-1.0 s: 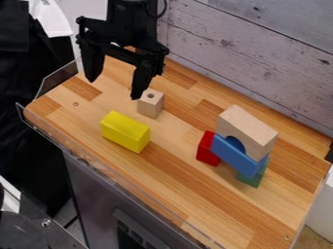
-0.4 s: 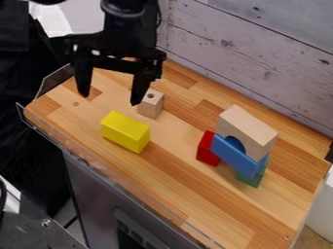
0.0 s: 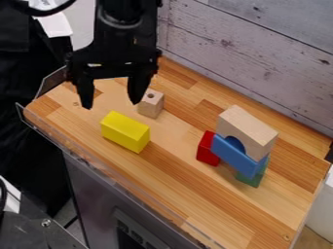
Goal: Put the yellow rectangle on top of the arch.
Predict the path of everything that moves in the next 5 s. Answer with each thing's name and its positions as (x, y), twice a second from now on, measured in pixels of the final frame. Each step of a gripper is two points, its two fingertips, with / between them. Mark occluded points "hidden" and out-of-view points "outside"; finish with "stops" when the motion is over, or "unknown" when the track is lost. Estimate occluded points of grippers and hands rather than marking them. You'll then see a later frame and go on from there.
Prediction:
yellow rectangular block: (125, 132) (125, 132) (125, 132) (125, 132) (125, 132) (123, 134) (121, 137) (123, 116) (152, 39) (201, 21) (225, 55)
black robot gripper: (87, 109)/(135, 103) (104, 121)/(143, 108) (114, 129)/(146, 110) (107, 137)/(134, 114) (108, 140)/(132, 115) (110, 147)/(132, 123) (111, 154)/(131, 131) (113, 130)/(135, 112) (132, 48)/(168, 40) (179, 31)/(218, 22) (207, 66)/(242, 54)

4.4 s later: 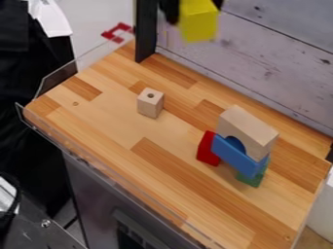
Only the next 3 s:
yellow rectangular block: (197, 14) (220, 48) (244, 82) (263, 108) (262, 107) (258, 115) (256, 120)
black robot gripper: (173, 24)/(213, 15) (201, 59)/(237, 48) (229, 94)/(261, 80) (251, 122)/(279, 106) (251, 120)/(277, 104) (248, 130)/(273, 111) (247, 136)/(272, 116)

